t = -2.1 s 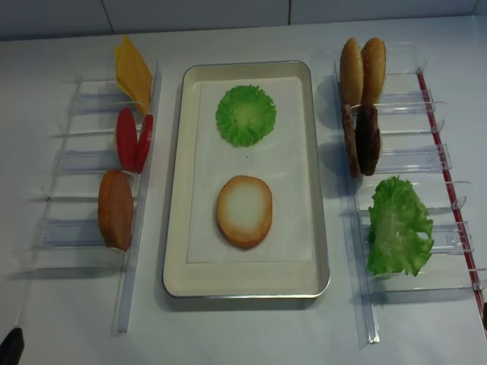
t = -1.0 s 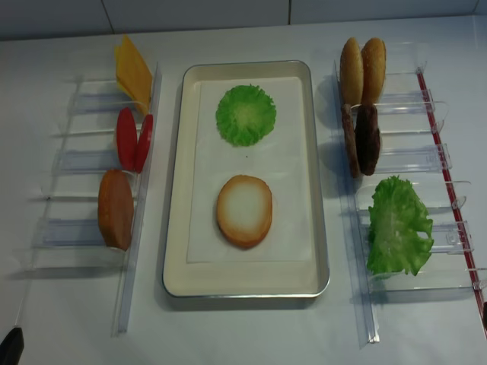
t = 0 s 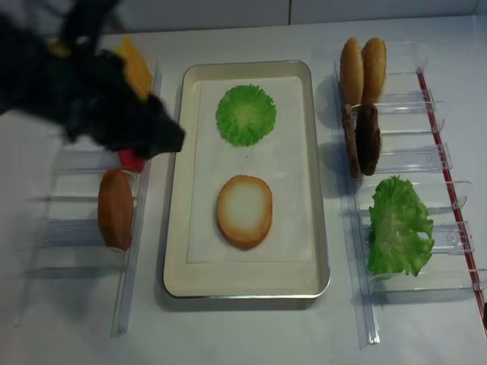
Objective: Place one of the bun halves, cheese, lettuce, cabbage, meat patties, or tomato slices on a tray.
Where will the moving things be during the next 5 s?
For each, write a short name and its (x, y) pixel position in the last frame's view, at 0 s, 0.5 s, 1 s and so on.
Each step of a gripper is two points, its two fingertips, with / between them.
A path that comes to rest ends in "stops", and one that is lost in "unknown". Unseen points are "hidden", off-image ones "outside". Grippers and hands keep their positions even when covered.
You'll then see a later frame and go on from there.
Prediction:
red tomato slice: (144, 143) (144, 143) (144, 143) (144, 143) (144, 143) (144, 143) (142, 143) (142, 133) (172, 128) (208, 137) (248, 170)
left gripper: (146, 156)/(180, 146) (143, 147)/(174, 144) (140, 139)/(168, 142) (138, 134)/(163, 142) (138, 140)/(162, 147) (138, 141)/(160, 146) (141, 138)/(151, 141) (141, 133)/(148, 135) (168, 125)/(181, 122) (198, 132)/(212, 126) (229, 165)/(234, 160)

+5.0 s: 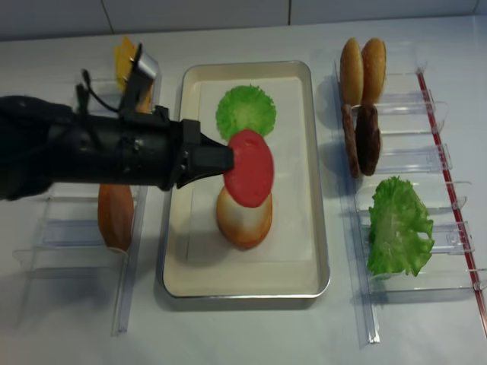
red tomato slice: (248, 168) (250, 192) (247, 194) (244, 197) (241, 200) stops
left gripper: (228, 163)/(234, 158) (233, 185)/(238, 180) (230, 187)/(235, 183) (228, 189)/(233, 185) (225, 192)/(230, 187) (216, 193)/(233, 184) (171, 147)/(193, 139) (99, 69)/(123, 61) (55, 118)/(72, 89) (30, 286)/(43, 222) (36, 335)/(44, 320)

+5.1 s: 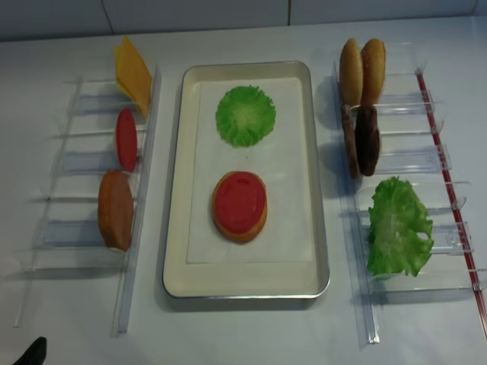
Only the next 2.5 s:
left gripper: (40, 338)/(46, 340) (29, 337)/(35, 339) (29, 335)/(35, 336) (15, 326)/(21, 328) stops

